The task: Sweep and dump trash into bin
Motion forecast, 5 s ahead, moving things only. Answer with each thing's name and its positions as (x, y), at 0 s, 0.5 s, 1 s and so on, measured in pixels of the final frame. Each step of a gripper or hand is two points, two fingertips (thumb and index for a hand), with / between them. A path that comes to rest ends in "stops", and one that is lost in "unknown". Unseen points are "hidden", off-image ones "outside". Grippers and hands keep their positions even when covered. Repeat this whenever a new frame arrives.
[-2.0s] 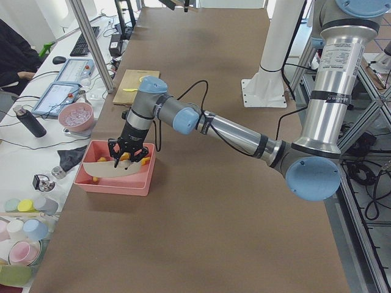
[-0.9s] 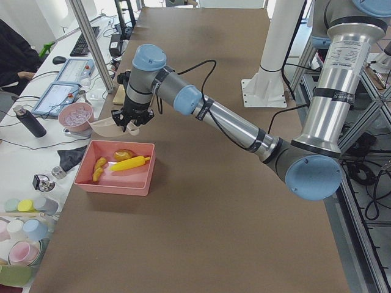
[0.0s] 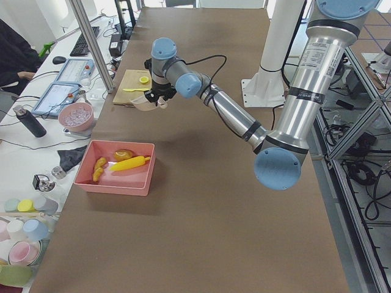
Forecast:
beige dustpan: (147, 103) (151, 101) (155, 99) (157, 101) (156, 105) (155, 106) (155, 107) (155, 107) (155, 107) (155, 107) (159, 108)
beige brush with black bristles: hidden hidden hidden (182, 15) (182, 22) (185, 25) (188, 27) (190, 29) (193, 31) (196, 33) (197, 33)
robot's left gripper: (157, 105)/(164, 103) (164, 103)/(171, 102) (164, 101)/(171, 101) (162, 104)/(169, 104) (158, 110)/(164, 111) (157, 109)/(163, 109) (156, 109)/(163, 110) (157, 111)/(163, 111) (157, 111)/(163, 111) (157, 110)/(163, 110) (160, 109)/(167, 110)
robot's right gripper: outside (195, 0)/outside (200, 9)/(200, 8) (197, 22)/(197, 21) (197, 27)/(197, 25) (203, 27)/(202, 26) (208, 27)/(208, 26) (206, 31)/(206, 29) (206, 31)/(205, 29) (205, 29)/(203, 24) (203, 20)/(203, 15)

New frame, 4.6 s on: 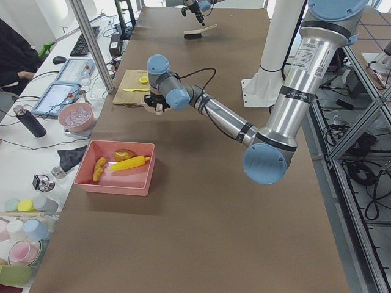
beige dustpan: (155, 107) (160, 108) (166, 109) (172, 113) (176, 118) (178, 120) stops
person's hand: (34, 74)/(34, 78) (34, 74)/(34, 78) (34, 74)/(34, 78) (34, 74)/(34, 78) (34, 74)/(34, 78) (34, 74)/(34, 78) (34, 74)/(34, 78) (35, 70)/(36, 74) (44, 48)/(51, 50) (46, 45)/(52, 48) outside
robot's left gripper: (157, 110)/(164, 110) (161, 109)/(168, 110) (167, 112)/(173, 113) (172, 119)/(178, 120) (175, 122)/(181, 123) (171, 122)/(180, 125) (169, 120)/(185, 125) (167, 120)/(183, 125) (151, 130)/(170, 130) (144, 142)/(163, 133) (149, 168)/(165, 153)
robot's right gripper: (204, 27)/(203, 22) (202, 19)/(202, 14) (200, 13)/(201, 9) (201, 12)/(202, 7) (202, 12)/(203, 7) (202, 12)/(203, 7) (202, 11)/(203, 6) (202, 7)/(203, 2) outside outside outside

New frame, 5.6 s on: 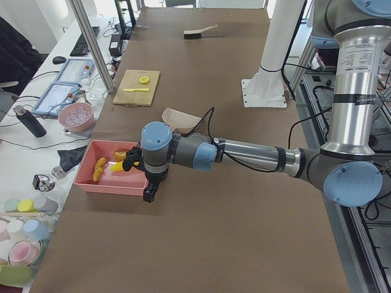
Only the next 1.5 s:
robot's left gripper: (151, 199)/(162, 179) (152, 195)/(161, 175) (150, 191)/(159, 172) (152, 194)/(161, 174)
robot's right gripper: outside (192, 3)/outside (188, 6)/(190, 2) (188, 6)/(189, 2)

